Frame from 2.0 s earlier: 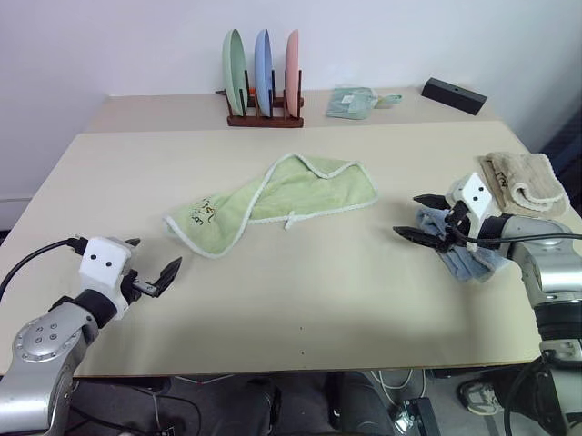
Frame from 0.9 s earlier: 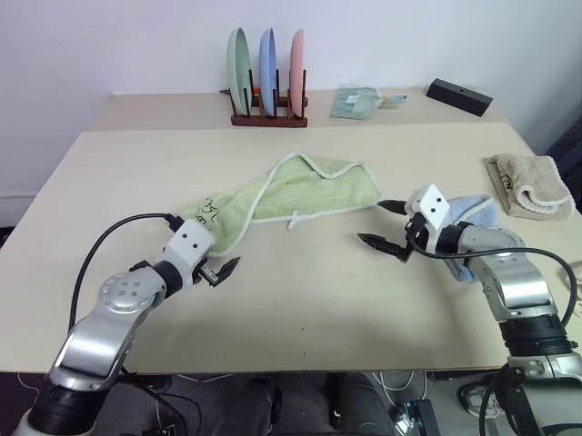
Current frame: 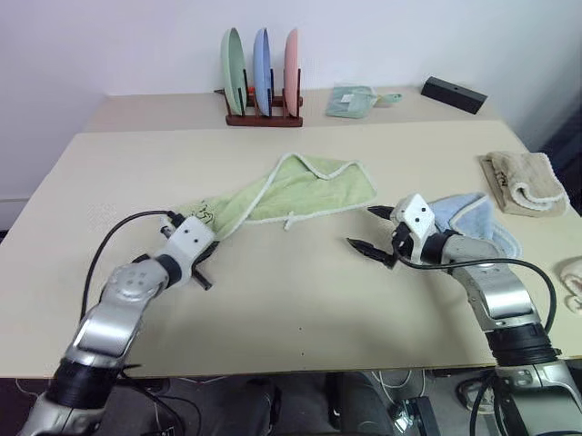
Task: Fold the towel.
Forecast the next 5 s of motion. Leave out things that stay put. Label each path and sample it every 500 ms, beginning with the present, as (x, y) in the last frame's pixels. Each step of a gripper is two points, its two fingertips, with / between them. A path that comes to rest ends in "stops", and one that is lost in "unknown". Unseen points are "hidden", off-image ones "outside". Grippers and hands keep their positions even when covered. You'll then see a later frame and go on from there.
green towel: (274, 199) (252, 226) (232, 233) (229, 234) (232, 154) (237, 159) (254, 220) (254, 242) (237, 237) (212, 231) (216, 232)
left gripper: (216, 239)/(220, 242) (174, 287)/(178, 292) (176, 299)/(182, 303) (176, 302)/(182, 305) (96, 133)/(103, 136) (101, 145)/(106, 148) (130, 233)/(135, 236) (138, 253)/(143, 256) (131, 235)/(137, 237) (103, 219)/(115, 216) (73, 237)/(120, 248)
right gripper: (366, 208)/(346, 239) (339, 170)/(322, 208) (304, 166)/(299, 200) (294, 183)/(295, 187) (362, 82)/(361, 87) (381, 103)/(380, 109) (387, 188)/(387, 194) (378, 204)/(375, 216) (369, 181)/(361, 208) (382, 159)/(366, 195) (393, 179)/(376, 215)

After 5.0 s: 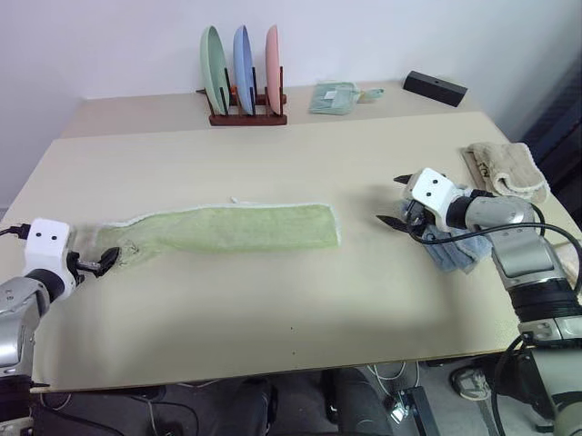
green towel: (216, 232) (216, 232) (216, 232) (218, 232) (284, 228) (288, 232) (273, 233) stops
left gripper: (73, 237)/(120, 248) (134, 227)/(172, 247) (206, 243)/(237, 271) (222, 246)/(251, 275) (234, 242)/(261, 271) (243, 234)/(268, 264) (239, 239)/(267, 267) (227, 239)/(258, 263) (216, 245)/(252, 262) (209, 239)/(230, 253) (202, 233)/(208, 243)
right gripper: (393, 179)/(376, 215) (365, 222)/(349, 245) (324, 238)/(320, 244) (325, 231)/(323, 234) (397, 216)/(397, 221) (351, 220)/(350, 223) (312, 242)/(309, 246) (336, 200)/(325, 218) (316, 225)/(313, 231) (311, 211)/(302, 232) (306, 196)/(292, 233)

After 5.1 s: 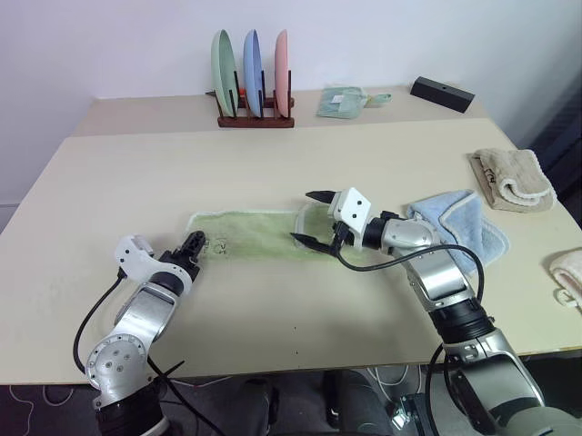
green towel: (273, 234) (264, 234) (263, 233) (279, 232) (279, 233) (278, 236) (276, 238) (277, 237) (280, 237) (214, 224) (105, 212)
left gripper: (200, 232)/(204, 242) (192, 222)/(196, 226) (236, 212)/(241, 215) (299, 226)/(308, 233) (272, 208)/(289, 223) (258, 218)/(263, 222) (246, 229)/(254, 232) (228, 229)/(246, 230) (239, 242)/(257, 239) (198, 227)/(203, 227) (95, 215)/(98, 214)
right gripper: (305, 193)/(290, 233) (316, 206)/(301, 245) (333, 209)/(317, 246) (342, 207)/(327, 237) (348, 211)/(340, 226) (316, 224)/(313, 228) (297, 228)/(291, 239) (313, 212)/(300, 242) (324, 213)/(309, 253) stops

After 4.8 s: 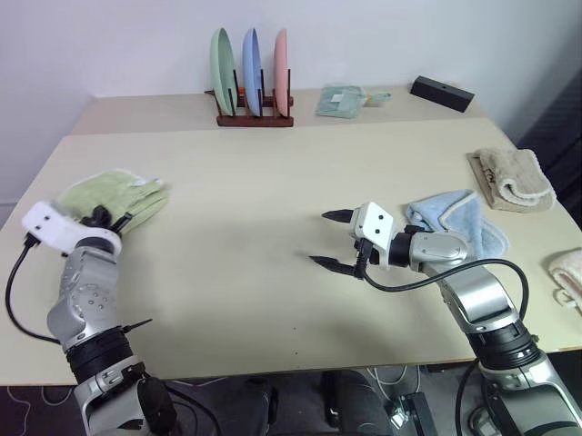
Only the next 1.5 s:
green towel: (109, 205) (99, 222) stops
left gripper: (99, 207)/(104, 209) (90, 228)/(89, 223) (76, 194)/(115, 187) (147, 195)/(190, 203)
right gripper: (321, 215)/(308, 256) (319, 217)/(308, 258) (331, 203)/(316, 242) (363, 203)/(340, 233)

